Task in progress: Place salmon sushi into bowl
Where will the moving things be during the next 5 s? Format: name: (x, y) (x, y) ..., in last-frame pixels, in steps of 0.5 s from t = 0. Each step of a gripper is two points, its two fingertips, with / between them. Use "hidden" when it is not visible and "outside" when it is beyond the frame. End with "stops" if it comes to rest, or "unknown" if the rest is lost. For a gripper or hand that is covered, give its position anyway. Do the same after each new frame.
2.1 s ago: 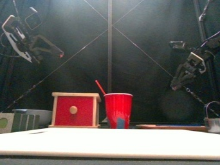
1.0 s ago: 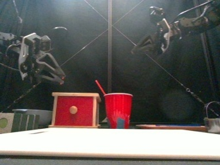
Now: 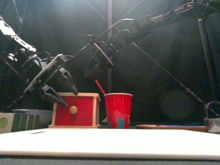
red drawer with wooden knob: (75, 111) (76, 111) (76, 111) (74, 111) (72, 110) (70, 110) (69, 110) stops
left gripper: (77, 94)/(67, 105) (78, 101)/(69, 109) (80, 107)/(72, 113) (77, 109)/(68, 114) (74, 107)/(65, 113) (71, 108)/(63, 114) (69, 108)/(61, 115) (67, 108)/(59, 116) (65, 104)/(56, 113) (59, 84)/(50, 100) (49, 60)/(43, 79)
right gripper: (85, 75)/(86, 77) (84, 85)/(85, 86) (82, 94)/(84, 96) (82, 96)/(84, 97) (82, 96)/(84, 97) (82, 96)/(84, 97) (82, 96)/(84, 97) (82, 96)/(84, 97) (82, 96)/(84, 97) (82, 95)/(84, 96) (81, 86)/(83, 87)

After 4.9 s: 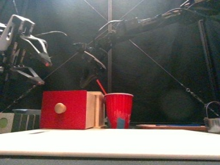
left gripper: (49, 65)/(43, 83) (48, 42)/(43, 62) outside outside outside (46, 40)/(40, 52) (27, 54)/(17, 64) (3, 72)/(0, 80) (0, 88)/(0, 94) (0, 111)/(0, 115) (0, 119)/(0, 121)
right gripper: (80, 86)/(82, 87) (82, 86)/(84, 87) (84, 87)/(86, 88) (83, 87)/(85, 89) (83, 87)/(85, 89) (83, 87)/(85, 89) (84, 88)/(86, 89) (84, 87)/(86, 88) (85, 77)/(87, 79) (91, 67)/(93, 68) (92, 65)/(94, 67)

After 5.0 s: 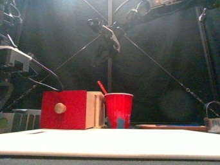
red drawer with wooden knob: (67, 110) (67, 110) (67, 110) (67, 110) (66, 110) (66, 110) (66, 110) (66, 110) (66, 110) (66, 110) (72, 110)
red and white toy sushi: hidden (11, 73) (53, 71) (60, 80) (67, 90) hidden hidden hidden hidden hidden hidden
left gripper: (0, 119)/(0, 121) (26, 79)/(21, 76) (65, 71)/(64, 69) (71, 81)/(71, 79) (76, 90)/(78, 88) (77, 85)/(81, 82) (77, 80)/(84, 76) (92, 79)/(89, 81) (90, 97)/(88, 99) (88, 98)/(85, 100) (85, 99)/(83, 101)
right gripper: (92, 65)/(94, 66) (98, 66)/(100, 68) (100, 71)/(102, 72) (102, 72)/(104, 73) (103, 73)/(106, 74) (104, 70)/(107, 71) (106, 66)/(108, 68) (98, 57)/(101, 58) (62, 69)/(65, 71) (64, 89)/(67, 91) (69, 99)/(71, 100)

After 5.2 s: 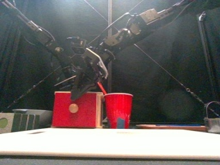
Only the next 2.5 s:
left gripper: (84, 100)/(81, 102) (83, 100)/(80, 102) (81, 101)/(79, 102) (80, 98)/(78, 100) (80, 89)/(78, 91) (80, 73)/(79, 75)
right gripper: (71, 99)/(74, 101) (67, 97)/(70, 98) (68, 98)/(70, 100) (65, 96)/(68, 97) (59, 83)/(62, 85) (62, 61)/(65, 63)

